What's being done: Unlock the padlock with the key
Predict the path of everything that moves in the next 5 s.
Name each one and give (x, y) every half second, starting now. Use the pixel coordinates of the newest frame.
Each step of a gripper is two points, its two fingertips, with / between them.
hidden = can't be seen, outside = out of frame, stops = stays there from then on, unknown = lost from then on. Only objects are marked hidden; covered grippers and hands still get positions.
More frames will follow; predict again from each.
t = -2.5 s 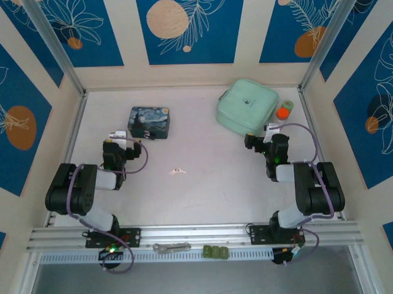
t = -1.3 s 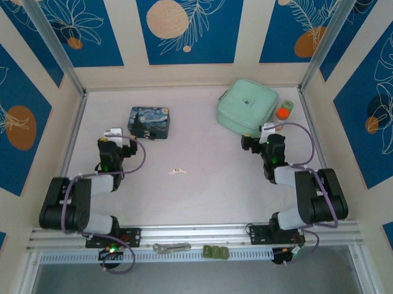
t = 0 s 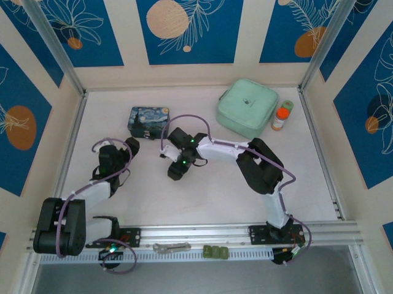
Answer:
small silver keys on ring: hidden hidden (175, 169) (190, 150) (195, 145) (197, 142) (197, 142) (200, 142) (203, 142) stops
robot's left gripper: (123, 155)/(134, 141) (131, 152)/(140, 140) (145, 150)/(154, 139) (169, 150)/(177, 140) (187, 142)/(190, 135) (193, 140)/(195, 136) (194, 138)/(195, 138) (201, 132)/(201, 132) (204, 134)/(204, 134) (202, 132)/(202, 132) (202, 130)/(202, 130)
robot's right gripper: (174, 176)/(179, 167) (178, 173)/(182, 167) (181, 168)/(181, 168) (195, 150)/(195, 150) (200, 146)/(200, 146) (200, 143)/(200, 143) (199, 143)/(200, 143) (204, 132)/(210, 132) (203, 135)/(205, 134) stops

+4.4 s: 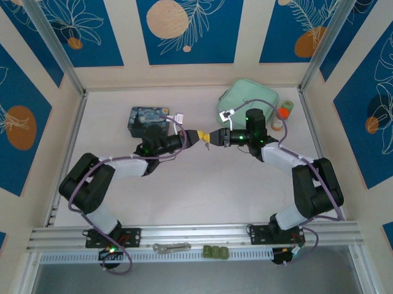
small silver keys on ring: (206, 143) (205, 141) (204, 139) (205, 140) (206, 142) (205, 142) (205, 142) (205, 142) (204, 142) (204, 142) (198, 142)
blue Starry Night tin box: (149, 123) (149, 123) (149, 123) (149, 123) (149, 123) (149, 121) (149, 116) (150, 116) (150, 116) (149, 116) (158, 117)
robot's left gripper: (202, 133)/(203, 133) (202, 130)/(202, 130) (202, 130)/(203, 129) (164, 127)/(171, 123) (146, 148)/(153, 142) (145, 138)/(151, 132) (147, 133)/(153, 127) (152, 132)/(157, 128) (154, 132)/(159, 129) (158, 132)/(158, 132) (173, 136)/(173, 136)
robot's right gripper: (204, 138)/(206, 137) (204, 136)/(205, 136) (204, 134)/(204, 134) (206, 136)/(206, 136) (206, 140)/(206, 140) (206, 140)/(206, 140) (206, 140)/(206, 140) (205, 139)/(206, 139) (205, 139)/(206, 139) (206, 139)/(206, 139) (200, 143)/(200, 143)

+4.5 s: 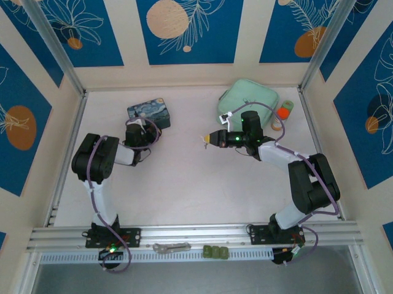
small silver keys on ring: (204, 142) (198, 142) (192, 143) (190, 143) (190, 143) (189, 142) (188, 141) (190, 140) (192, 140) (193, 140) (194, 142)
blue Starry Night tin box: (149, 116) (158, 117) (167, 118) (171, 118) (172, 118) (174, 119) (175, 120) (176, 120) (180, 119) (183, 120) (186, 122)
small padlock: hidden hidden (181, 136) (182, 136) (182, 137) (182, 137) (182, 136) (183, 135) (186, 135) (188, 136) (190, 138)
robot's left gripper: (158, 132)/(158, 132) (173, 136)/(174, 136) (178, 134)/(179, 134) (180, 136)/(181, 135) (181, 136)/(181, 136) (181, 136)/(182, 136) (181, 135)/(181, 135) (183, 133)/(183, 133) (186, 134)/(186, 133) (189, 136)/(189, 136) (188, 137)/(189, 136)
robot's right gripper: (206, 139)/(206, 139) (199, 143)/(199, 143) (192, 147)/(192, 147) (193, 141)/(193, 141) (191, 142)/(191, 142) (190, 141)/(190, 141) (189, 139)/(189, 139) (191, 138)/(191, 138) (194, 137)/(194, 138) stops

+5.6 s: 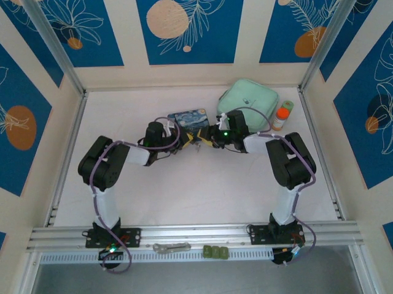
small silver keys on ring: (198, 145) (194, 149) hidden hidden hidden hidden hidden hidden (193, 151) (195, 152) (196, 153)
robot's right gripper: (198, 135)/(203, 140) (195, 147)/(203, 146) (191, 153)/(199, 145) (196, 157)/(203, 148) (199, 154)/(206, 146) (194, 153)/(200, 146) (194, 149)/(198, 144) (195, 149)/(196, 147) (194, 148)/(195, 147) (194, 150)/(195, 150) (195, 148)/(198, 148)

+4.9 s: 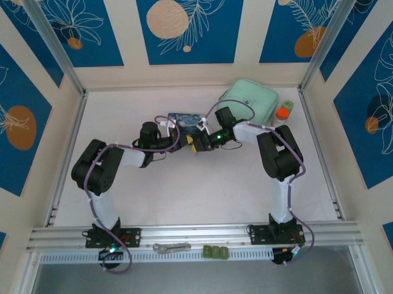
small silver keys on ring: (196, 151) (196, 161) (196, 161) (195, 161) (193, 159) (192, 156) (190, 152) (191, 151) (192, 150) (192, 148) (188, 147)
blue Starry Night tin box: (186, 128) (182, 135) (181, 134) (180, 134) (180, 134) (181, 132) (181, 131) (182, 130) (184, 128) stops
small padlock: (191, 143) (190, 156) (189, 156) (189, 156) hidden hidden (185, 144) (186, 143) (188, 142) (188, 141) (185, 140)
robot's left gripper: (191, 141)/(192, 141) (188, 153)/(188, 153) (184, 153)/(188, 151) (173, 155)/(182, 150) (154, 145)/(162, 138) (157, 146)/(164, 139) (159, 143)/(166, 136) (161, 138)/(168, 131) (167, 134)/(173, 128) (169, 131)/(174, 127) (168, 130)/(173, 126)
robot's right gripper: (193, 149)/(195, 149) (202, 139)/(208, 139) (197, 143)/(205, 141) (195, 146)/(203, 142) (182, 164)/(190, 155) (186, 157)/(192, 151) (189, 152)/(193, 149) (195, 150)/(195, 149) (192, 150)/(192, 149) (191, 147)/(192, 147) (186, 148)/(186, 148)

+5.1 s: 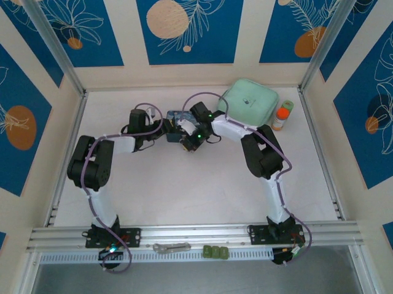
small silver keys on ring: (187, 146) (189, 145) (188, 144) (182, 147) (181, 150) (182, 151) (177, 150) (176, 149) hidden hidden hidden
blue Starry Night tin box: (185, 126) (186, 126) (185, 123) (170, 125) (164, 128) (163, 129) (165, 129) stops
small padlock: (185, 140) hidden hidden (175, 141) (173, 142) (173, 143) (173, 144) (172, 143) (170, 143) hidden hidden
robot's left gripper: (168, 130)/(173, 126) (168, 128)/(173, 125) (166, 132)/(173, 127) (166, 141)/(171, 136) (165, 145)/(169, 141) (168, 147)/(172, 143) (165, 143)/(170, 139) (160, 140)/(166, 135) (144, 133)/(150, 127) (148, 131)/(154, 124) (150, 127)/(156, 121)
robot's right gripper: (185, 148)/(186, 148) (186, 147)/(186, 146) (185, 144)/(186, 143) (179, 146)/(179, 146) (177, 150)/(178, 150) (177, 151)/(179, 149) (179, 154)/(184, 149) (180, 152)/(185, 146) (173, 152)/(179, 143) (174, 154)/(180, 145) (176, 152)/(178, 148)

